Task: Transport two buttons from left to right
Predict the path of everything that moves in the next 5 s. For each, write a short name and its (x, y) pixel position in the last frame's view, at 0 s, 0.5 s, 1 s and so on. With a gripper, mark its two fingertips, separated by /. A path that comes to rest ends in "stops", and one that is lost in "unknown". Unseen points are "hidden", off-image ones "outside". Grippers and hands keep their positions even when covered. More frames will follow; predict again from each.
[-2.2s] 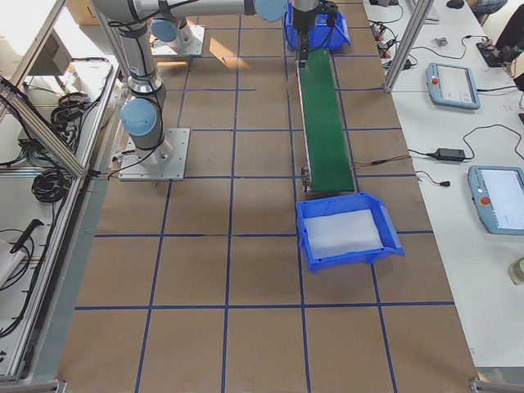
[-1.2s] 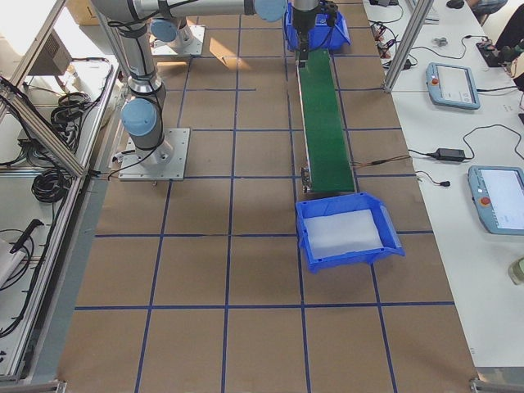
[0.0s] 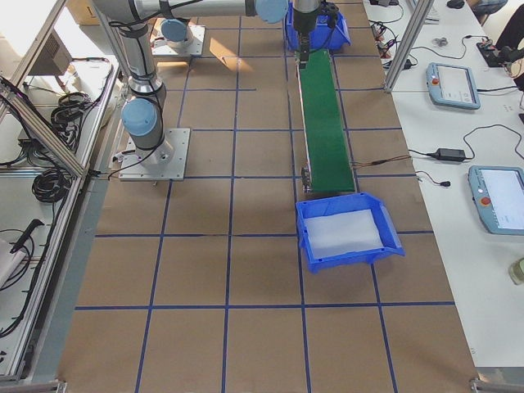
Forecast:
right gripper: outside outside outside outside outside outside outside (320, 64)/(320, 59) (322, 59)/(322, 54) (326, 51)/(325, 45) outside

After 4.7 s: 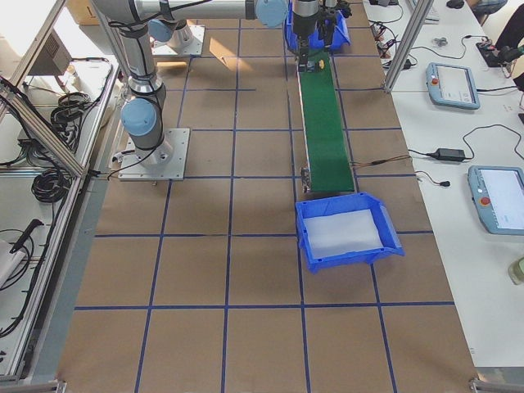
yellow-capped push button: (315, 66) (316, 68) (316, 70) (316, 72) (316, 74) (317, 75) (317, 77) (318, 79) (318, 81) stops
right gripper: (327, 48)/(326, 43) outside outside outside outside outside outside (318, 41)/(318, 36) (316, 47)/(316, 42) (315, 54)/(315, 49) (314, 61)/(314, 56)

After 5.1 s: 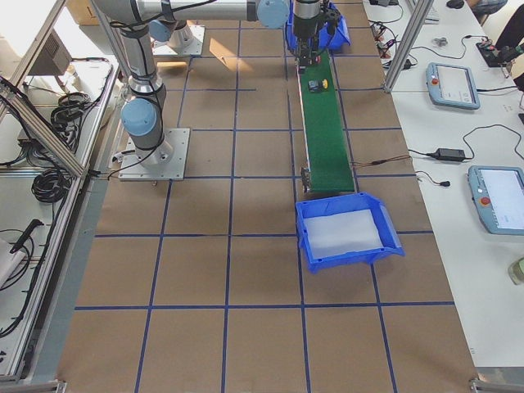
yellow-capped push button: (318, 85) (319, 87) (319, 89) (319, 91) (319, 93) (319, 95) (320, 97) (320, 99) (321, 101) (321, 104) (322, 106)
red-capped push button: (312, 60) (312, 62) (312, 64) (312, 66) (312, 67) (312, 69) (312, 71) (313, 73) (313, 75) stops

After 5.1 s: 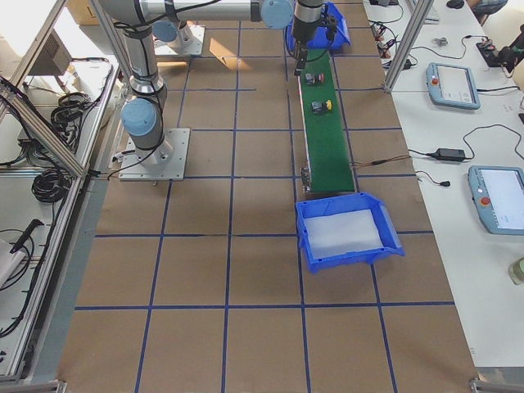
yellow-capped push button: (322, 106) (322, 108) (322, 110) (323, 113) (323, 115) (323, 117) (324, 120) (324, 122) (324, 124) (331, 130) (341, 137)
left gripper: (297, 75)/(299, 69) (310, 97)/(312, 90) (323, 118)/(325, 111) (329, 127)/(331, 119) (330, 125)/(330, 117) (330, 122)/(330, 114) (329, 123)/(329, 116) (328, 125)/(328, 119) (326, 127)/(326, 121) (333, 133)/(333, 128) (342, 141)/(342, 135)

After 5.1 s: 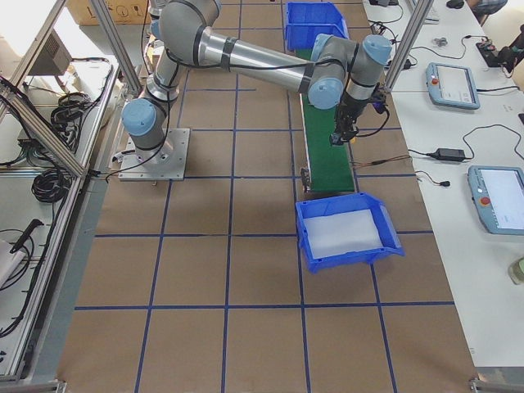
yellow-capped push button: (342, 138) (337, 179) (333, 217) (337, 231) (341, 241) (343, 246) stops
red-capped push button: hidden hidden (318, 102) (318, 104) (318, 107) (319, 109) (319, 111) (319, 113) (320, 115) stops
left gripper: (343, 142)/(343, 136) (339, 183)/(339, 177) (336, 223)/(335, 216) (340, 236)/(339, 229) (345, 246)/(344, 237) (346, 234)/(345, 223) (338, 188)/(337, 178) (329, 142)/(329, 133) (325, 136)/(326, 127) (322, 137)/(323, 128) (319, 137)/(320, 128)

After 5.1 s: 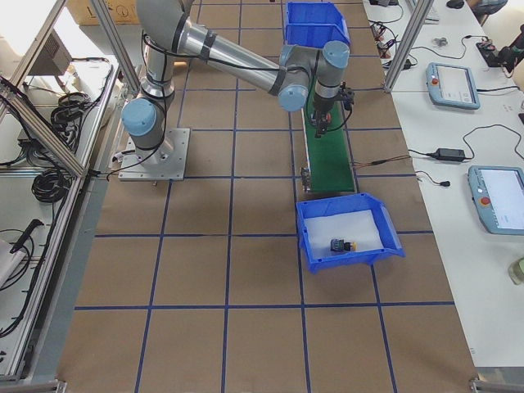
red-capped push button: (321, 119) (321, 121) (321, 123) (322, 125) (323, 126) (325, 125) (329, 135) (335, 154) (342, 200) (340, 217) (336, 225)
left gripper: (318, 138)/(319, 129) (323, 130)/(323, 121) (323, 128)/(323, 120) (320, 130)/(320, 123) (319, 131)/(319, 124) (321, 130)/(321, 124) (325, 140)/(325, 133) (331, 159)/(331, 152) (338, 207)/(337, 199) (340, 227)/(339, 216) (341, 236)/(340, 224)

